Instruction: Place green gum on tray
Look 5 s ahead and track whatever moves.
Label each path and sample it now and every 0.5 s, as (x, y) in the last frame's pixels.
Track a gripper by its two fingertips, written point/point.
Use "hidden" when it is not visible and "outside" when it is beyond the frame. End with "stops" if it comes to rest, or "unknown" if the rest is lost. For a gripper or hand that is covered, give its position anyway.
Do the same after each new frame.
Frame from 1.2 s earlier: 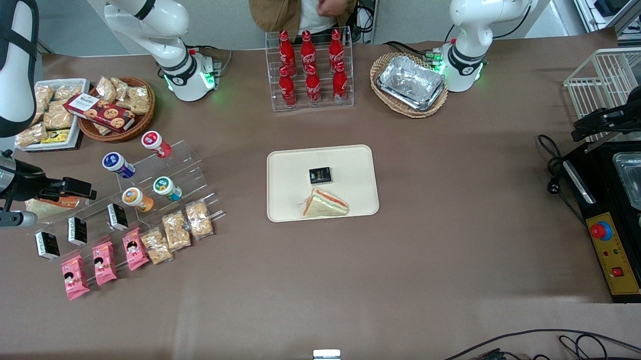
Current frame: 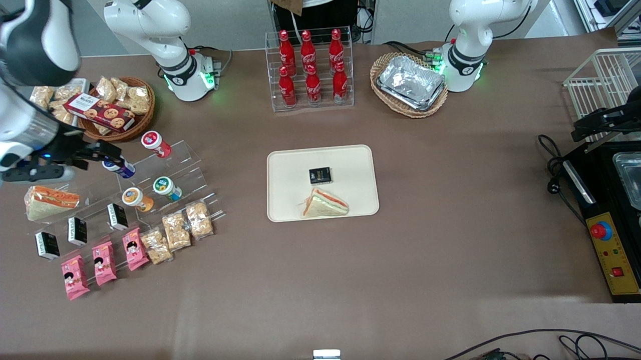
green gum bottle: (166, 188) (166, 188) (166, 188) (166, 188) (162, 188) (135, 178) (133, 161) (201, 157) (271, 160) (283, 169) (281, 170)
gripper: (89, 167)/(121, 164) (124, 181)/(153, 179) (141, 189)/(168, 187) (150, 188)/(176, 185) (156, 189)/(172, 187) (120, 177)/(138, 174) (95, 156)/(116, 151) (203, 152)/(223, 151) (260, 159)/(277, 159) (275, 167)/(291, 167) (266, 171)/(291, 172)

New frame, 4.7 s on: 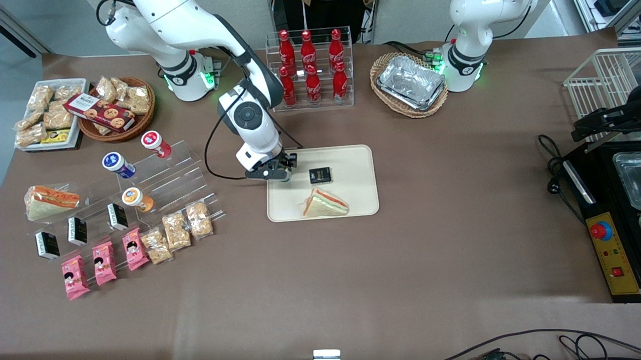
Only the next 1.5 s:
gripper: (274, 169)/(291, 169) (246, 178)/(272, 179) (163, 175)/(192, 174) (96, 170)/(129, 169)

